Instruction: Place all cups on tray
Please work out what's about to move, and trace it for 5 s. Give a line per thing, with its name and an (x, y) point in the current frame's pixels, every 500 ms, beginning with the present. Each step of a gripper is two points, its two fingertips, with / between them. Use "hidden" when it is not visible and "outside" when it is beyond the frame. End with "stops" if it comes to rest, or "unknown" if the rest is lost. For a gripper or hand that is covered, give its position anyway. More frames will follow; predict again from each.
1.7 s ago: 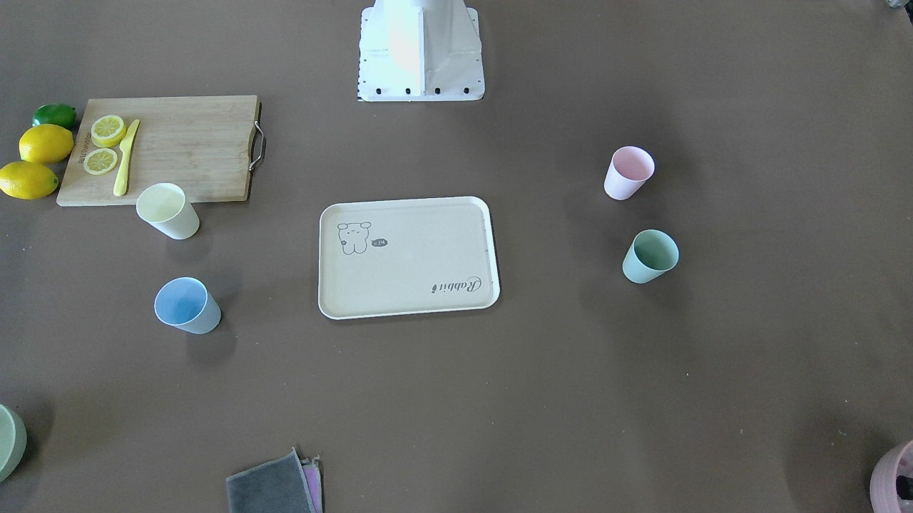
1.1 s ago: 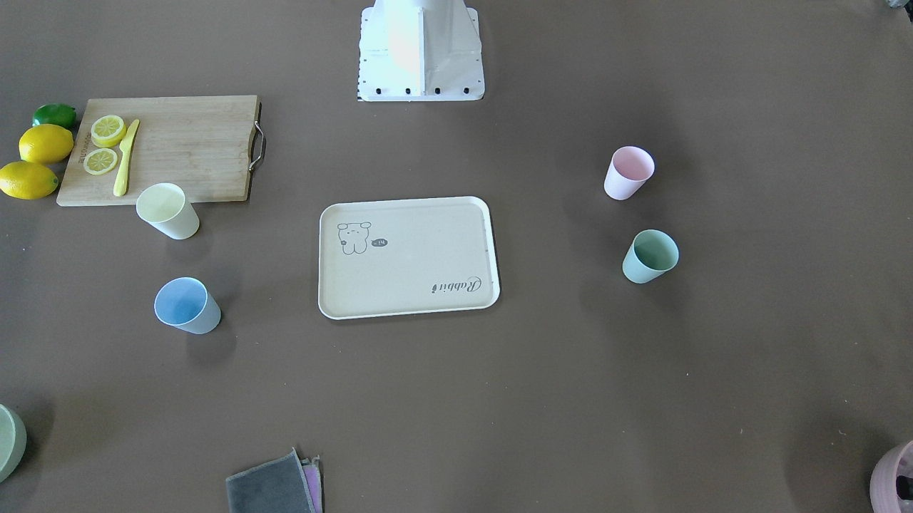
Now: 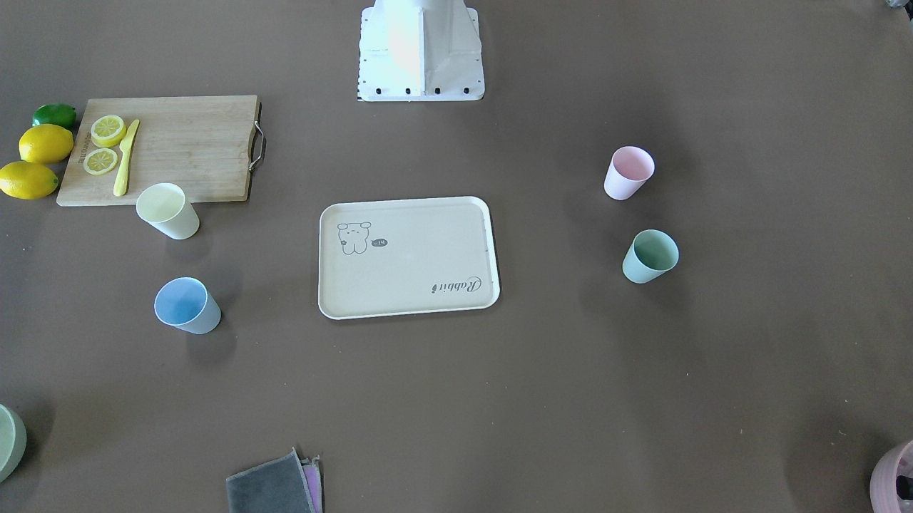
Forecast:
robot's left gripper: outside outside outside outside outside outside/(893, 222) outside/(875, 225) (821, 216)/(773, 215) (744, 199)/(698, 196) (731, 192)/(686, 187) (711, 180)/(666, 175)
robot's right gripper: outside outside outside outside outside (17, 224)/outside (131, 227)/(80, 233) (158, 213)/(110, 221) (160, 204)/(113, 213) (162, 204)/(137, 208) (156, 206)/(155, 206)

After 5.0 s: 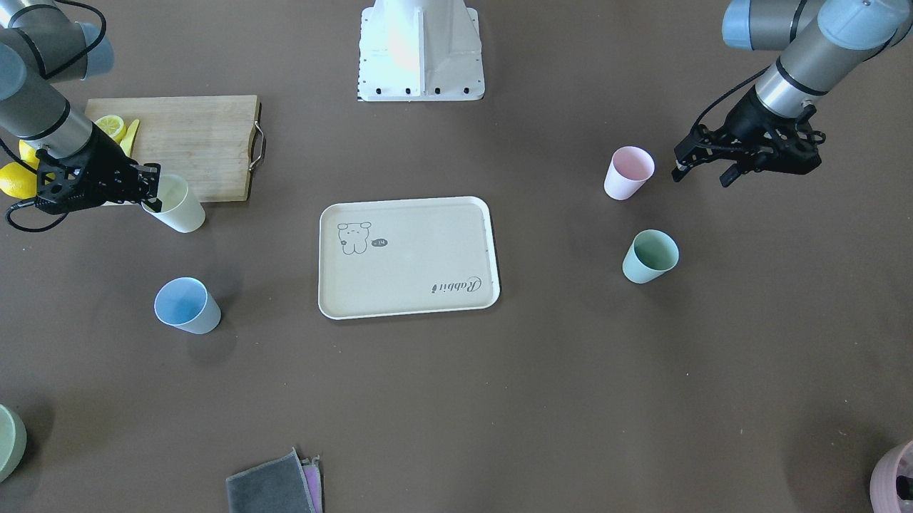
cream cup: (174, 204) (180, 194) (185, 184) (214, 180) (254, 182) (324, 197) (356, 209) (359, 217) (362, 225) stops
pink cup: (629, 172) (629, 172) (629, 172) (622, 167) (599, 166) (537, 172) (495, 178) (468, 182) (441, 187) (445, 208) (446, 212)
robot's left gripper: (711, 180)/(666, 175) (678, 167)/(635, 163) (667, 181)/(632, 177) (642, 179)/(640, 179) (605, 178)/(603, 178) (544, 182)/(542, 182) (496, 173)/(494, 173) (456, 178)/(454, 178) (460, 196)/(458, 196) (461, 210)/(460, 210) (474, 216)/(458, 218)
robot's right gripper: (156, 206)/(155, 206) (151, 200)/(149, 200) (169, 189)/(167, 189) (193, 187)/(192, 187) (248, 184)/(246, 184) (316, 200)/(314, 200) (341, 218)/(339, 218) (347, 228)/(345, 228) (350, 227)/(319, 232) (307, 237)/(251, 243) (205, 269)/(144, 273)

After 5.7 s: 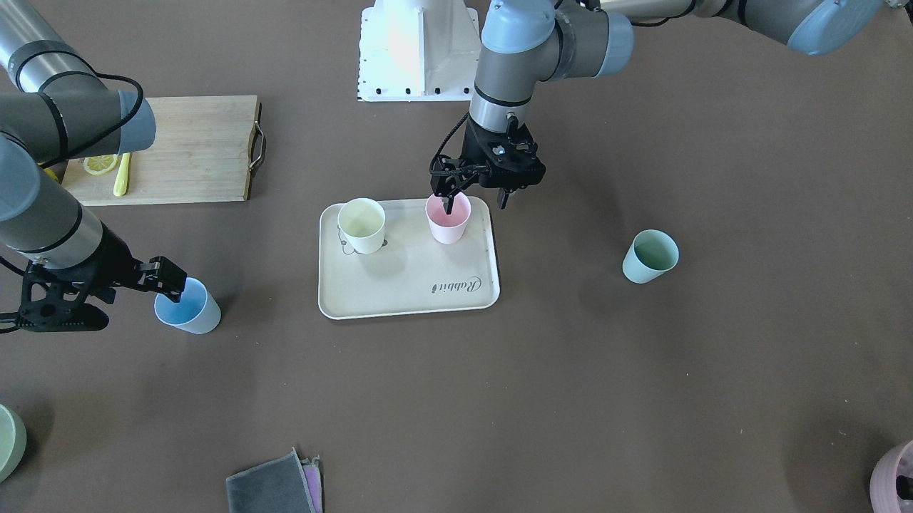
blue cup: (187, 305) (189, 306) (192, 306) (228, 291) (268, 280) (301, 276) (327, 273) (340, 272) (352, 271) stops
green cup: (651, 256) (651, 256) (651, 256) (651, 256) (651, 256) (651, 256) (651, 256) (651, 256) (651, 256) (606, 257) (543, 258)
robot's left gripper: (497, 207)/(448, 211) (536, 202)/(481, 204) (630, 225)/(572, 223) (713, 242)/(653, 236) (748, 256)/(691, 251) (697, 270)/(647, 266) (694, 267)/(645, 263) (701, 263)/(655, 259) (679, 263)/(665, 261) (658, 256)/(657, 256) (583, 253)/(582, 253)
robot's right gripper: (175, 297)/(113, 298) (190, 298)/(136, 301) (180, 310)/(166, 312) (203, 298)/(201, 298) (263, 278)/(261, 278) (292, 276)/(290, 276) (311, 276)/(309, 276) (329, 269)/(327, 270) (337, 273)/(335, 273) (341, 283)/(330, 284) (338, 282)/(284, 288)

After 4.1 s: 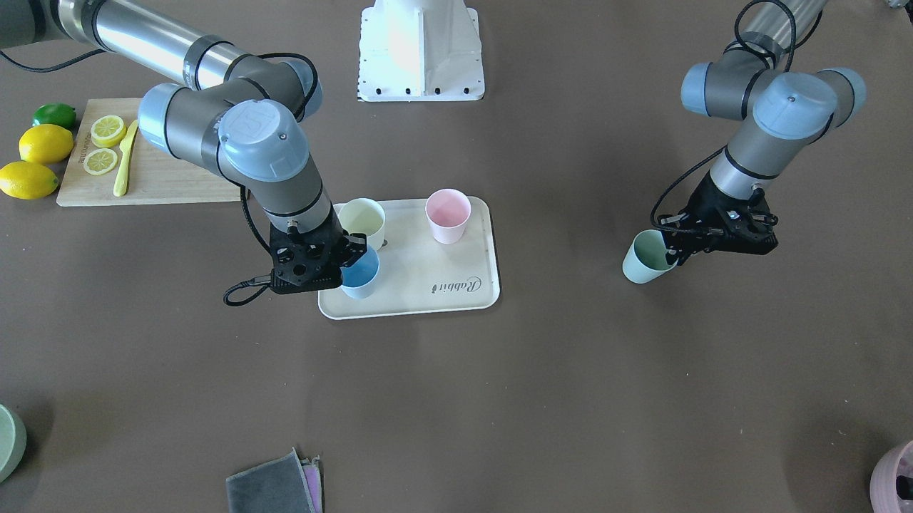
green cup: (651, 256) (588, 258) (526, 259) (470, 259) (452, 259) stops
robot's left gripper: (670, 261)/(668, 261) (645, 256)/(644, 256) (556, 252)/(555, 252) (489, 260)/(488, 260) (473, 260)/(468, 260) (545, 257)/(493, 260) (721, 280)/(660, 279) outside/(859, 295) outside outside outside
robot's right gripper: (338, 278)/(336, 278) (345, 282)/(320, 286) (323, 286)/(265, 292) (247, 306)/(187, 312) (210, 306)/(148, 312) (160, 298)/(96, 306) (107, 312)/(39, 317) (64, 311)/outside (15, 302)/outside outside outside

